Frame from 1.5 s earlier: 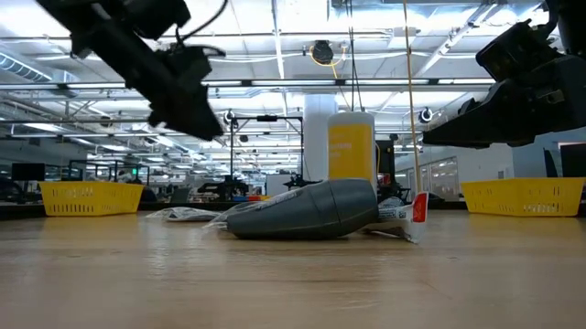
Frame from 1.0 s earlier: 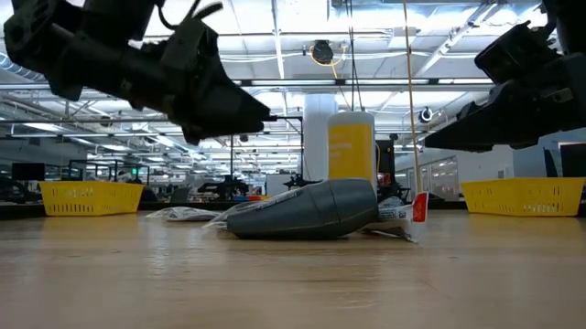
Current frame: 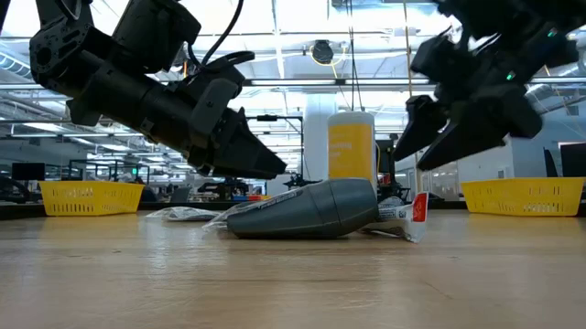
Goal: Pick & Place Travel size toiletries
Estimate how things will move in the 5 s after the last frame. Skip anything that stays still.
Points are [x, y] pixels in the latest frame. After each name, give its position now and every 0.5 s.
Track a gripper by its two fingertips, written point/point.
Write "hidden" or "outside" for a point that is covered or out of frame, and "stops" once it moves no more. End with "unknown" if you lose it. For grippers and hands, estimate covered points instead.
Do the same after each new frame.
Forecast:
robot's left gripper: [278, 174]/[285, 167] [277, 175]/[284, 169] [277, 175]/[284, 169] [276, 163]/[283, 154] [271, 170]/[279, 162] [271, 170]/[279, 162] [272, 170]/[279, 162] [275, 168]/[283, 162] stops
robot's right gripper: [413, 176]/[392, 167] [426, 157]/[402, 153] [426, 158]/[401, 152] [426, 158]/[401, 152] [430, 162]/[405, 157] [440, 164]/[412, 160] outside outside outside outside outside

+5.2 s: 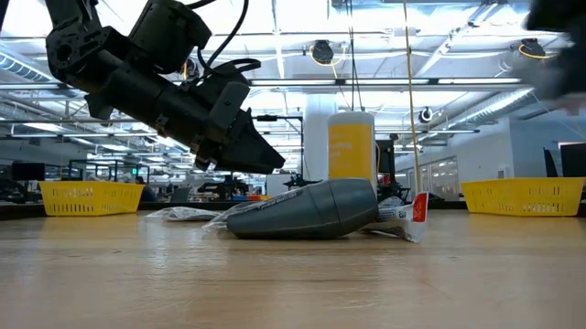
robot's left gripper: [275, 169]/[284, 163] [275, 169]/[284, 162] [275, 169]/[284, 162] [275, 169]/[284, 162] [284, 157]/[291, 148] [211, 105]/[220, 108] [166, 172]/[183, 173] [225, 171]/[243, 157] [244, 178]/[260, 165] stops
robot's right gripper: [543, 112]/[542, 114] [479, 153]/[480, 153] [512, 197]/[516, 195] [502, 191]/[511, 187] [405, 122]/[409, 126] [436, 89]/[424, 98] [429, 92]/[417, 101] [425, 110]/[414, 119] [409, 157]/[394, 163] [386, 215]/[361, 203] [396, 231]/[377, 220]

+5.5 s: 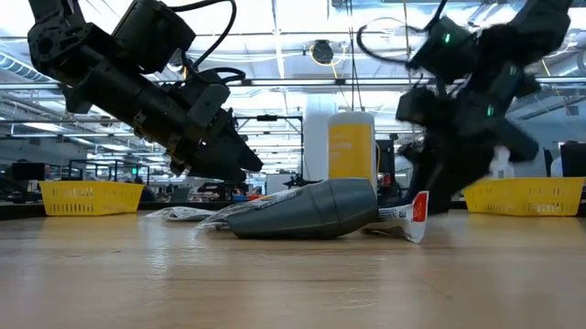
dark blue toiletry pack: [412, 201] [544, 155] hidden hidden hidden hidden hidden hidden hidden hidden hidden
robot's left gripper: [249, 177]/[262, 166] [249, 177]/[262, 167] [249, 176]/[262, 167] [249, 176]/[262, 167] [250, 176]/[262, 166] [252, 173]/[264, 162] [271, 138]/[280, 124] [294, 109]/[307, 111] [204, 164]/[216, 170] [161, 185]/[170, 194] [194, 187]/[208, 199]
robot's right gripper: [411, 216]/[402, 215] outside/[574, 164] outside outside outside outside [413, 36]/[406, 47] [413, 98]/[413, 107] [413, 105]/[413, 113] stops

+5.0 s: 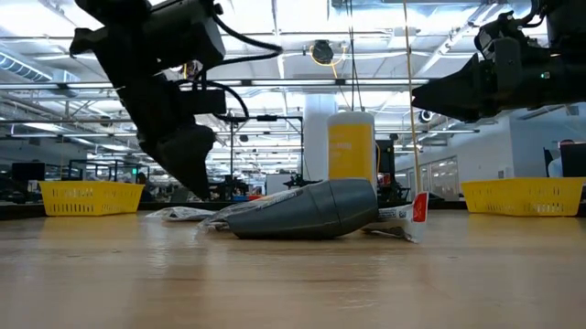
clear plastic packet with round pad: [185, 214] [187, 214] [203, 198] [198, 203] [194, 207] [189, 212] [189, 212] [189, 212] [191, 211] [194, 211] [198, 210]
robot's left gripper: [194, 187]/[208, 199] [194, 206]/[197, 222] [192, 220]/[192, 221] [193, 153]/[193, 153] [183, 145]/[184, 147] [168, 179]/[159, 196] [182, 195]/[165, 217] [188, 196]/[170, 222] [186, 210]/[176, 228] [193, 215]/[193, 216] [209, 207]/[210, 209]

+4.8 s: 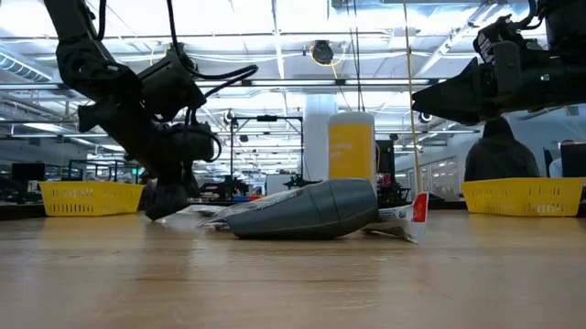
clear plastic packet with round pad: [196, 210] [201, 211] [207, 211] [212, 211] [201, 192] [150, 141] [121, 159] [106, 175] [95, 185] stops
robot's left gripper: [198, 200]/[198, 201] [234, 198]/[241, 204] [231, 214]/[238, 229] [223, 226]/[224, 230] [219, 178]/[219, 178] [167, 129]/[167, 129] [141, 148]/[141, 149] [128, 163]/[128, 166] [131, 159]/[130, 172] [131, 146]/[142, 150] [109, 183]/[110, 183]

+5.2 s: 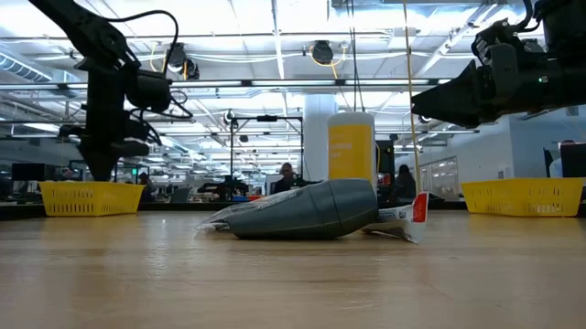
blue toiletry tube: hidden hidden hidden hidden hidden hidden hidden hidden [377, 193] [460, 138] hidden
robot's left gripper: [100, 184]/[101, 185] [131, 175]/[131, 175] [238, 129]/[239, 128] [275, 145]/[276, 145] [275, 167]/[276, 166] stops
robot's right gripper: [413, 114]/[413, 122] [413, 114]/[413, 122] [414, 122]/[411, 129] [388, 150]/[380, 152] [334, 210]/[319, 197] [349, 239]/[333, 235] [373, 189]/[353, 189] [353, 234]/[340, 226] [353, 230]/[347, 226] [462, 152]/[444, 162] outside

